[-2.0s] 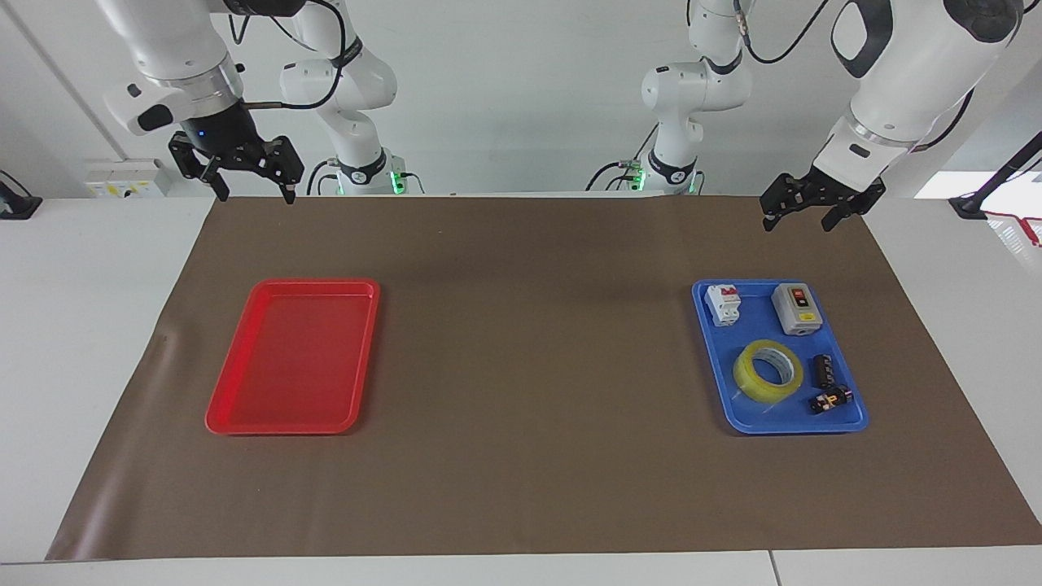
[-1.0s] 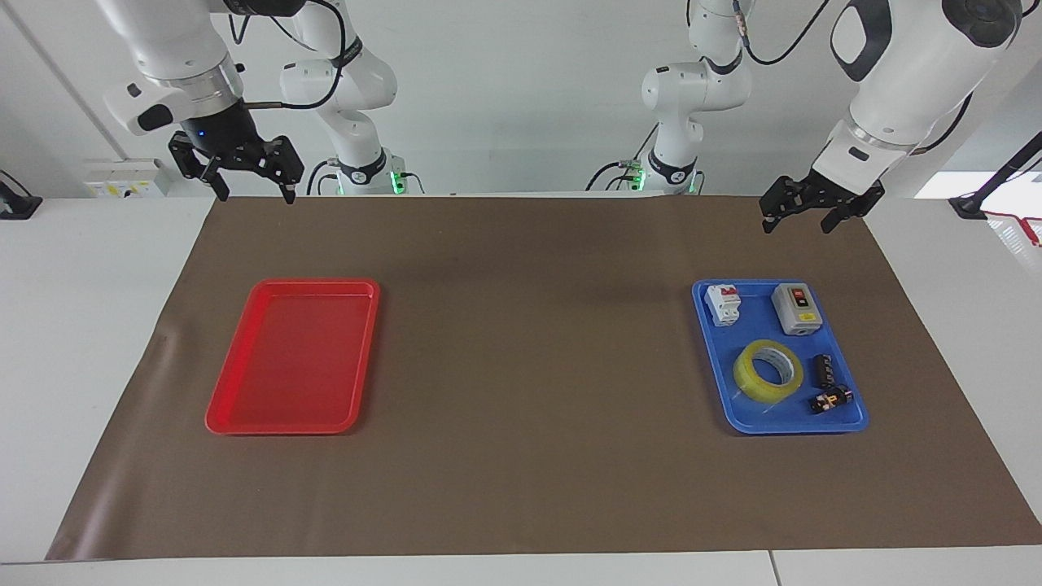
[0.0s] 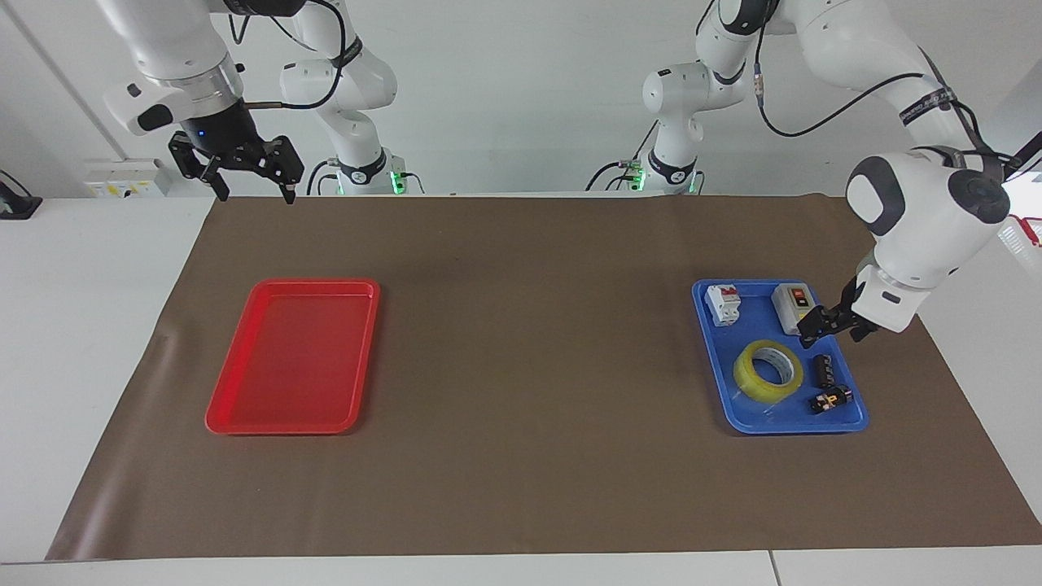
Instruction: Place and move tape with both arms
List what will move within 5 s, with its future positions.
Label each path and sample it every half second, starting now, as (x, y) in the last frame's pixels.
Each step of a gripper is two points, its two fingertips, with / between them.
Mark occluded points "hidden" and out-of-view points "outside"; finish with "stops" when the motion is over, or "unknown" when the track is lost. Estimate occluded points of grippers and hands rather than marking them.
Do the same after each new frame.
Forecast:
yellow tape roll: (768, 371) (768, 371) (768, 371) (768, 371) (768, 360) (659, 341) (559, 341) (545, 354) stops
robot's left gripper: (807, 344)/(854, 337) (785, 360)/(827, 354) (778, 367)/(812, 361) (780, 367)/(797, 363) (789, 354)/(798, 352) (659, 329)/(669, 325) (565, 337)/(574, 333) (555, 350)/(566, 346) (632, 332)/(673, 310) (773, 254)/(822, 245) (764, 227)/(816, 224)
robot's right gripper: (226, 196)/(288, 199) (226, 196)/(288, 199) (227, 196)/(288, 199) (226, 196)/(288, 199) (226, 196)/(288, 199) (227, 196)/(288, 199) (227, 196)/(288, 199) (227, 196)/(288, 199) (228, 196)/(289, 199) (242, 200)/(300, 199) (342, 262)/(401, 257)

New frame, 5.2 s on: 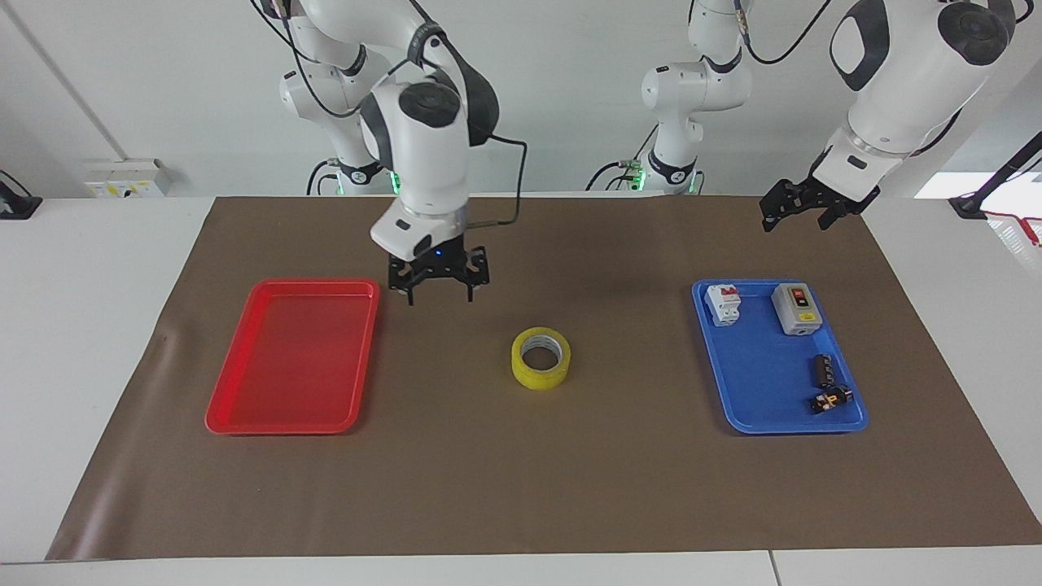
yellow tape roll: (541, 358) (541, 358) (541, 358) (541, 358) (536, 353) (467, 342) (343, 335) (302, 340) stops
robot's right gripper: (410, 301)/(464, 298) (486, 359)/(534, 359) (499, 362)/(544, 356) (498, 369)/(540, 359) (507, 368)/(522, 365) (466, 352)/(477, 351) (300, 342)/(313, 342) (274, 350)/(285, 349) (279, 347)/(290, 346) (275, 352)/(286, 351) (273, 354)/(292, 352)

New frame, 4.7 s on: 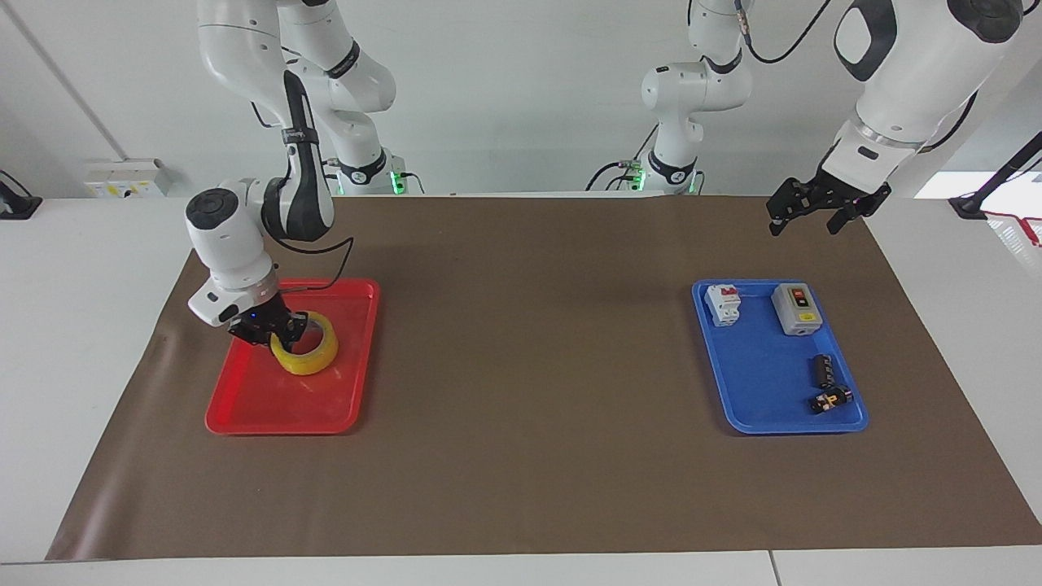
robot's right gripper: (276, 353)/(287, 352) (262, 353)/(296, 352) (229, 305)/(287, 308) (207, 207)/(272, 214) (217, 206)/(280, 213) (234, 189)/(295, 191) stops

